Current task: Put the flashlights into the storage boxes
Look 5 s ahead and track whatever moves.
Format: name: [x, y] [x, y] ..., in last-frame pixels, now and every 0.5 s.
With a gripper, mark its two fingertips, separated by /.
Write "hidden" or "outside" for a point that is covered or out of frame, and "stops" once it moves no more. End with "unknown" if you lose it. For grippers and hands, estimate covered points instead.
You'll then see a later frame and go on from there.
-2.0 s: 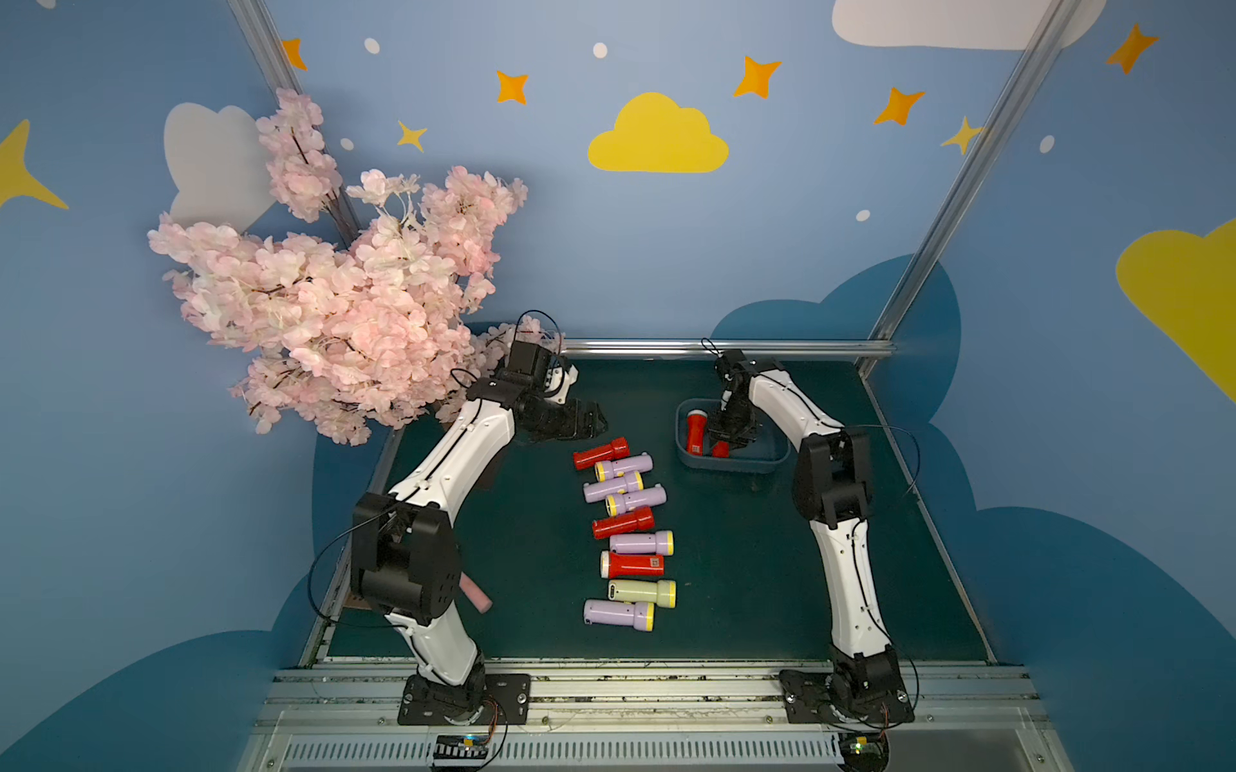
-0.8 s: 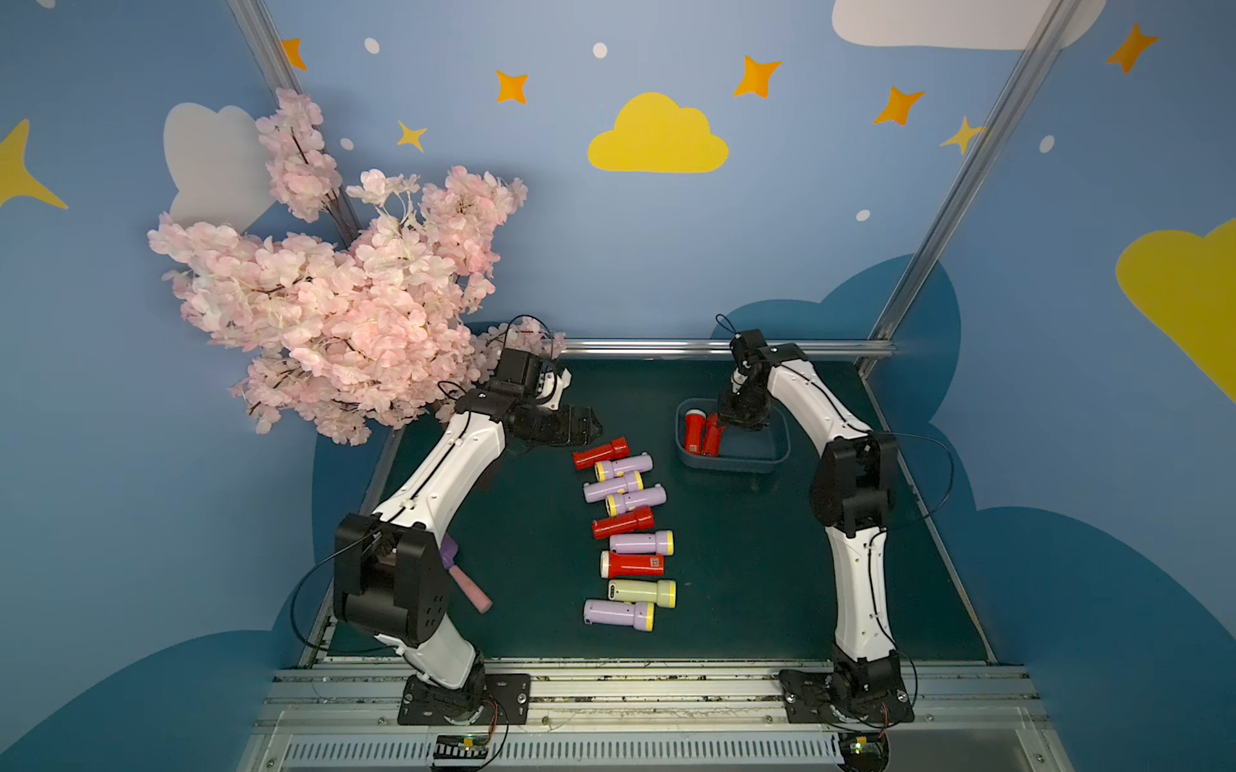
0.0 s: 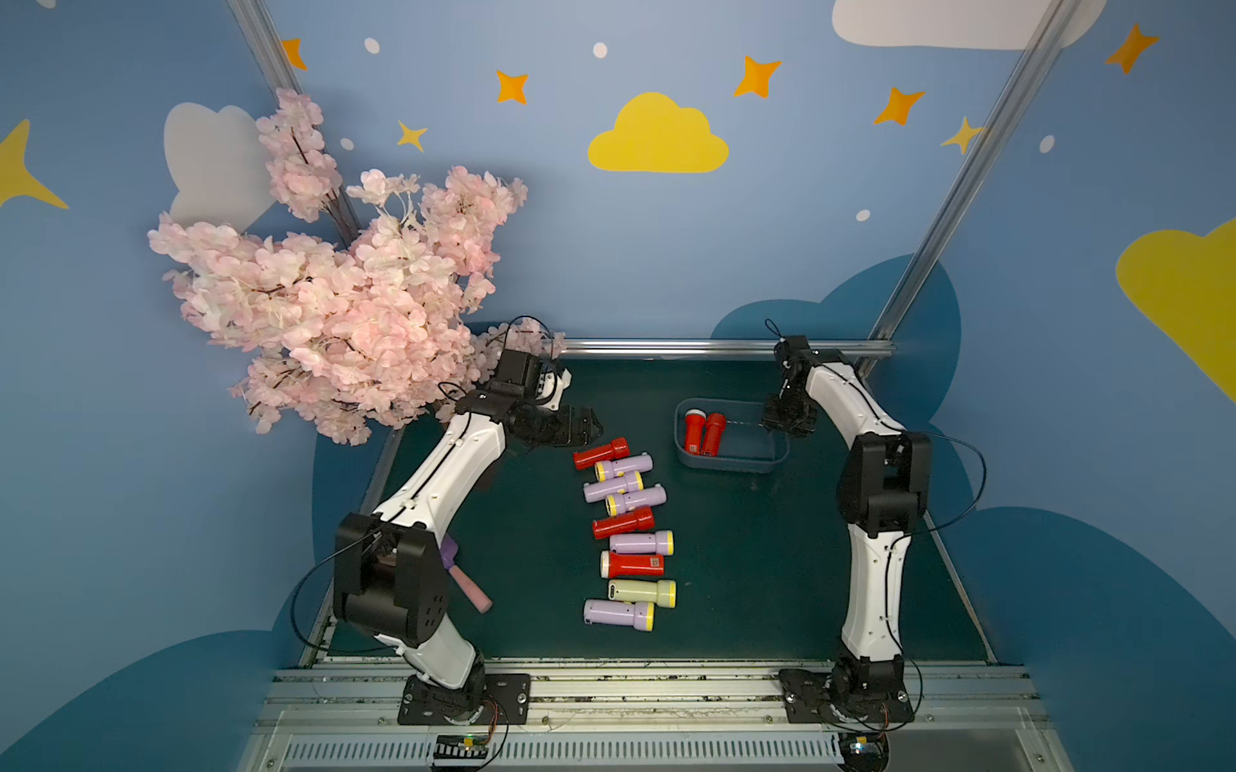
blue storage box: [732, 436] [720, 434] [703, 430] stops
red flashlight with white rim: [693, 432] [684, 430] [668, 428] stops
left gripper: [597, 419]/[603, 432] [595, 421]/[601, 434] [586, 427]/[592, 440] [577, 433]/[583, 446] [549, 479]/[555, 496] [539, 498]/[545, 515] [521, 511]/[529, 529] [514, 527]/[523, 546] [513, 536]/[522, 554] [512, 545]/[520, 562] [510, 551]/[517, 569]
right gripper: [771, 428]/[790, 434] [763, 427]/[780, 432] [731, 427]/[750, 433] [704, 430]/[725, 437] [665, 503]/[685, 514] [626, 577]/[649, 591] [620, 602]/[643, 616] [610, 620]/[633, 635] stops

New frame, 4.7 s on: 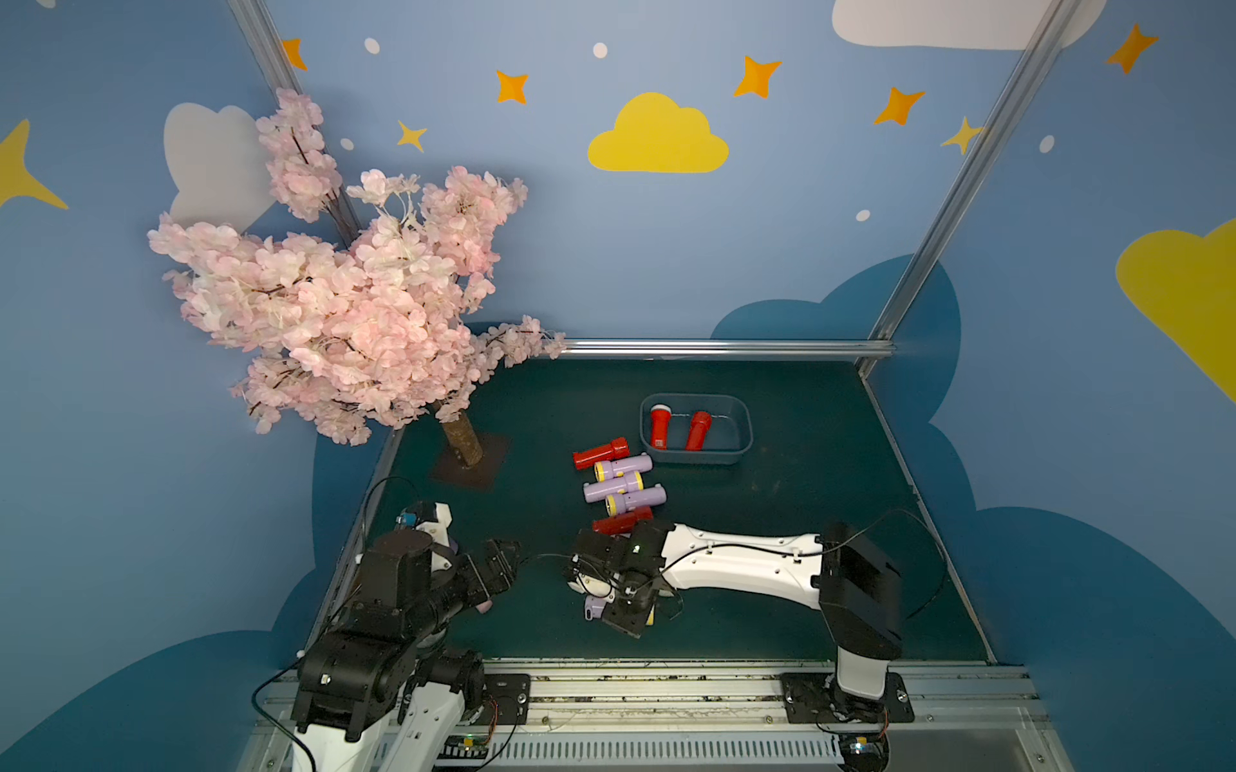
purple flashlight with yellow rim: [620, 610] [619, 613] [618, 615] [616, 615] [615, 615] [621, 606] [637, 558] [664, 486] [704, 441] [730, 428] [730, 431]
left gripper: [512, 548]/[519, 565] [508, 553]/[516, 572] [505, 559]/[513, 578] [503, 561]/[511, 580] [501, 565]/[509, 584] [504, 562]/[512, 581] [519, 530]/[527, 548] [542, 496]/[548, 513] [561, 459]/[566, 474] [579, 418]/[585, 430] [589, 406]/[595, 417]
right gripper: [608, 618]/[631, 635] [607, 614]/[628, 632] [607, 611]/[625, 630] [601, 607]/[609, 628] [599, 603]/[599, 626] [608, 593]/[604, 613] [631, 544]/[620, 562] [666, 473]/[650, 485] [709, 427]/[691, 435] [737, 415]/[719, 421] [739, 421]/[720, 426]

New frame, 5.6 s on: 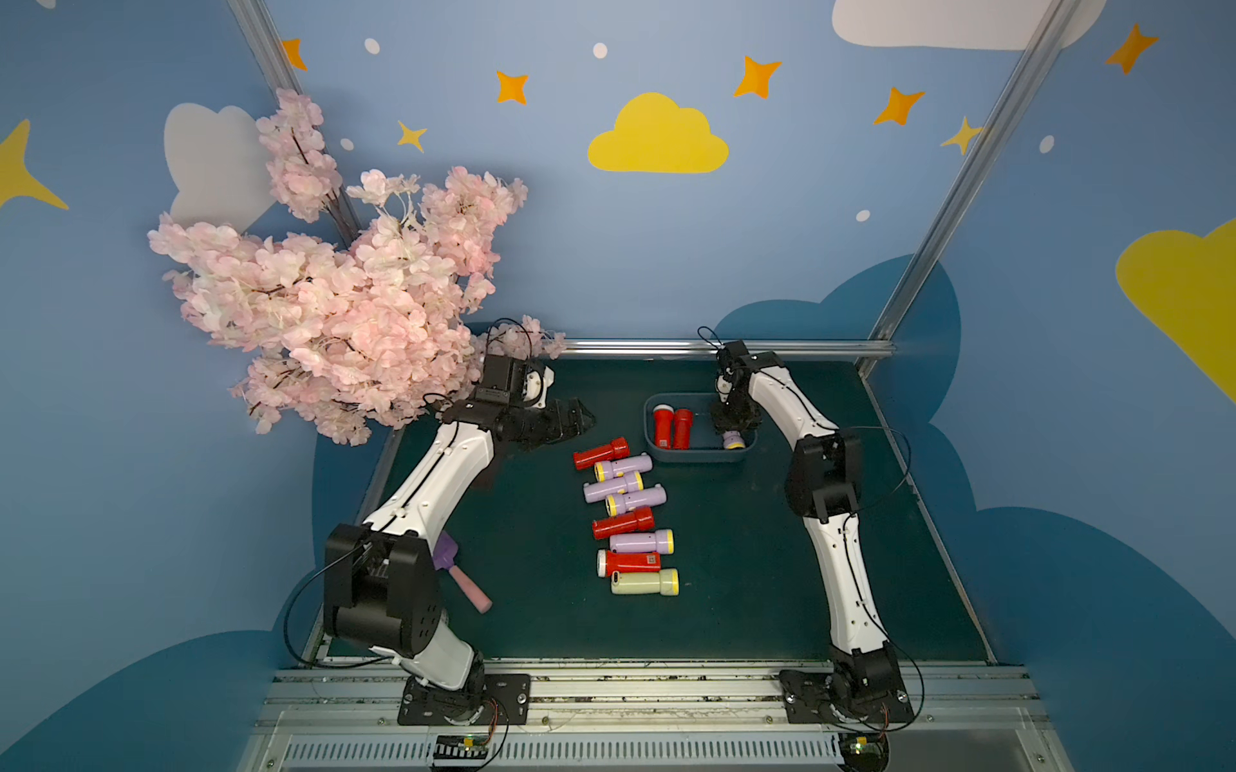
pale green flashlight: [645, 583] [645, 583] [645, 583] [645, 583] [646, 590] [647, 600] [650, 602] [655, 605] [660, 605] [671, 570] [684, 488]
left gripper: [589, 411]/[595, 423] [585, 424]/[590, 436] [575, 466]/[578, 480] [569, 518]/[569, 535] [571, 542]/[569, 562] [573, 541]/[571, 559] [575, 535]/[574, 551] [578, 527]/[578, 542] [581, 516]/[581, 532] [581, 499]/[581, 515] [586, 467]/[586, 484]
right gripper: [742, 427]/[718, 430] [715, 433]/[692, 433] [669, 502]/[647, 490] [651, 565]/[628, 551] [645, 596]/[622, 581] [640, 602]/[618, 585] [642, 608]/[624, 587] [641, 610]/[636, 589] [642, 607]/[650, 588] [654, 571]/[666, 555] [670, 486]/[687, 474]

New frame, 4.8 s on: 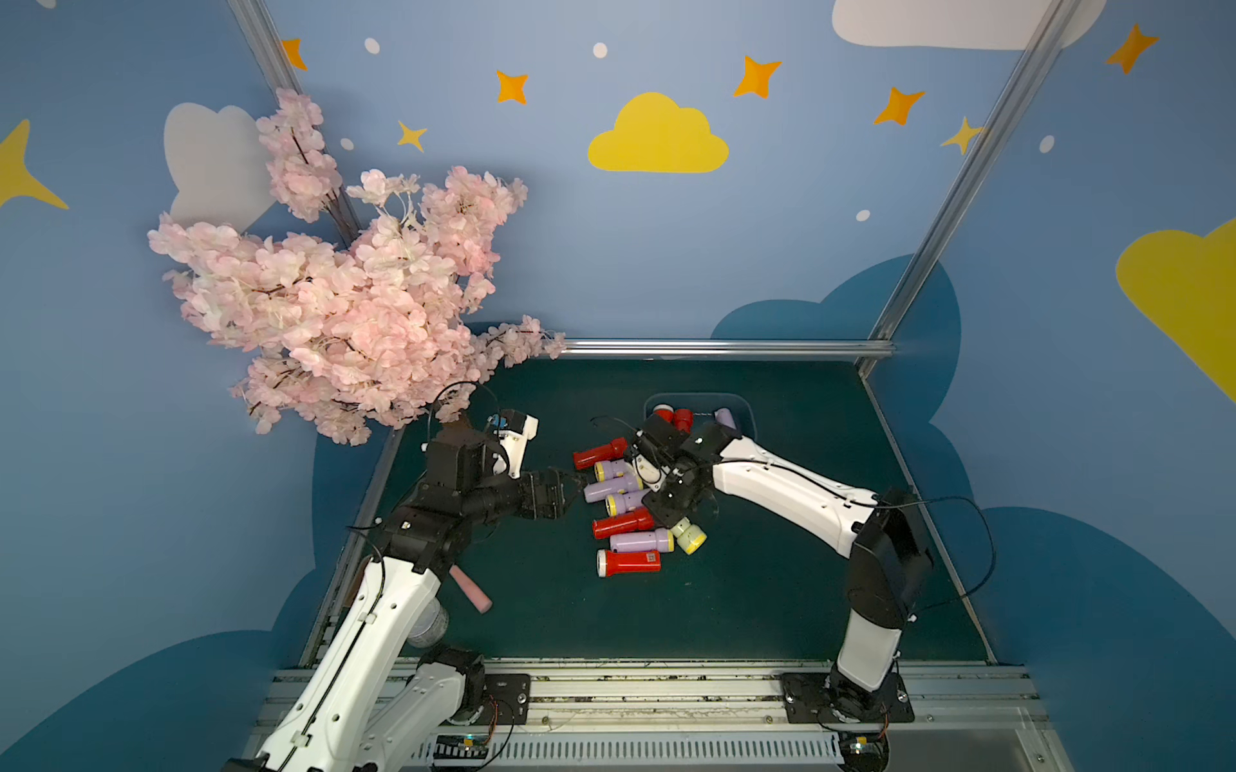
pale green flashlight: [680, 525] [693, 449] [706, 424] [709, 430] [711, 430] [711, 430] [711, 430] hidden [711, 430] stops
left gripper: [581, 482]/[581, 500] [593, 445]/[593, 459] [603, 415]/[603, 428] [609, 406]/[609, 419] [610, 409]/[610, 423] [606, 420]/[606, 433] [598, 441]/[598, 456] [576, 487]/[578, 504] [565, 503]/[567, 521] [560, 514]/[562, 531] [558, 515]/[560, 533]
right gripper: [664, 525]/[680, 511] [680, 445]/[699, 436] [695, 418]/[714, 413] [699, 425]/[719, 421] [699, 425]/[721, 423] [696, 423]/[719, 424] [679, 432]/[700, 439] [646, 508]/[667, 519] [626, 559]/[649, 572] stops

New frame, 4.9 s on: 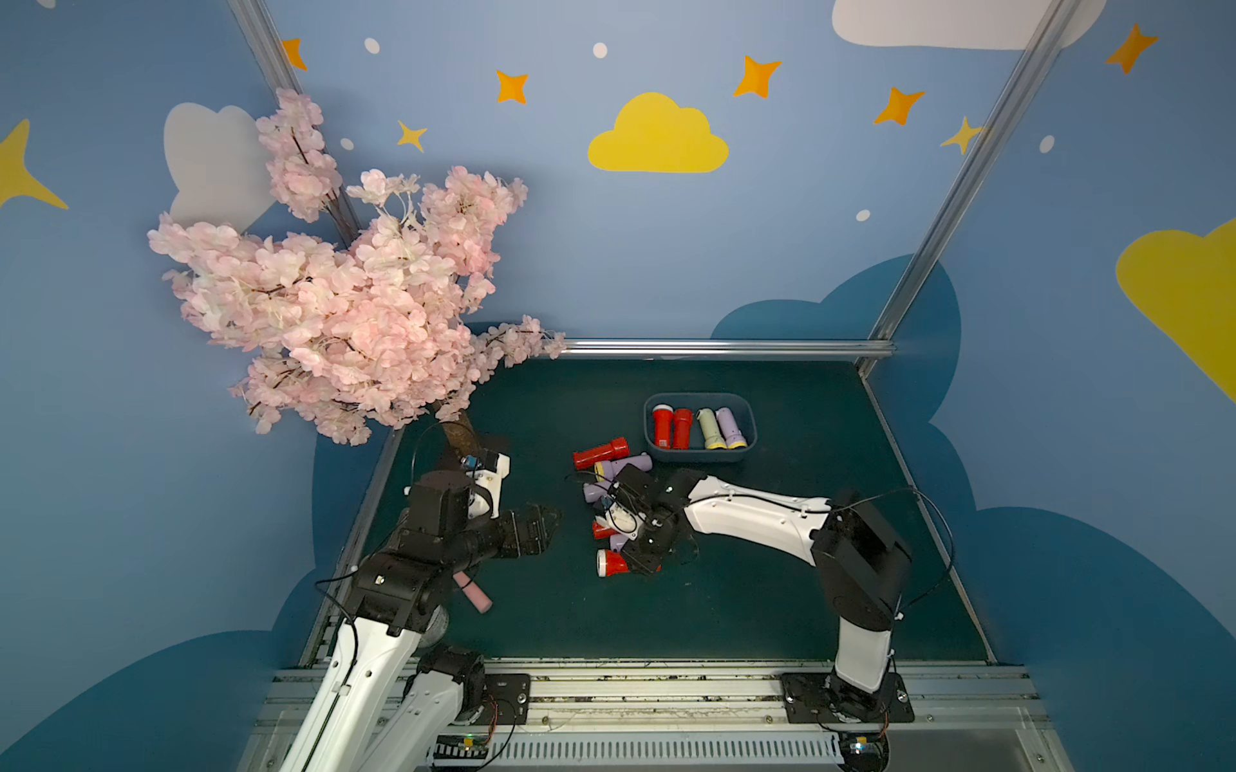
red flashlight with white rim: [628, 564] [629, 565] [630, 568] [631, 571] [643, 493] [677, 430] [697, 413] [698, 419] stops
left gripper: [558, 515]/[560, 533] [557, 517]/[559, 534] [555, 519]/[557, 536] [553, 521]/[554, 538] [561, 501]/[563, 518] [590, 451]/[591, 469] [626, 419]/[626, 435] [638, 409]/[638, 425] [637, 414]/[637, 429] [632, 422]/[632, 438] [618, 441]/[618, 459]
right gripper: [628, 560]/[649, 575] [632, 559]/[642, 578] [637, 561]/[638, 581] [641, 563]/[634, 583] [656, 490]/[644, 504] [689, 434]/[672, 444] [710, 414]/[692, 423] [710, 420]/[691, 426] [712, 428]/[691, 430] [717, 426]/[693, 422] [702, 454]/[678, 446]

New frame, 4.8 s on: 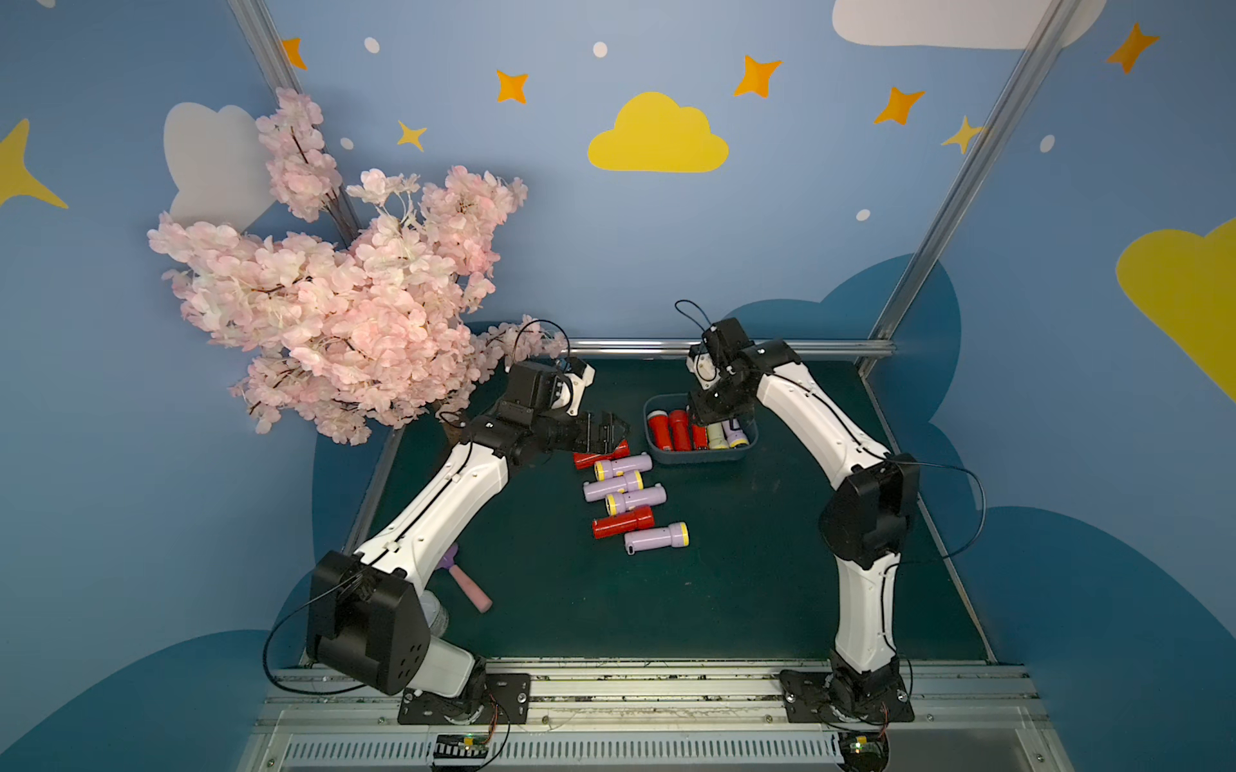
purple flashlight with yellow rim: [657, 538] [657, 538] [657, 538] [656, 537] [655, 535] [657, 539] [660, 546] [662, 559] [662, 565] [671, 549] [678, 537]
left gripper: [628, 425]/[628, 442] [606, 460]/[606, 478] [586, 494]/[586, 513] [570, 520]/[570, 539] [564, 532]/[566, 551] [565, 533]/[566, 552] [562, 530]/[562, 549] [562, 529]/[562, 548] [565, 523]/[565, 542] [575, 500]/[575, 519] [581, 484]/[581, 504]
right gripper: [717, 423]/[693, 417] [684, 490]/[661, 480] [657, 546]/[634, 532] [649, 555]/[627, 537] [644, 557]/[626, 538] [642, 555]/[627, 536] [641, 558]/[633, 536] [644, 566]/[648, 544] [645, 569]/[654, 549] [654, 552]/[665, 534] [661, 538]/[672, 521]

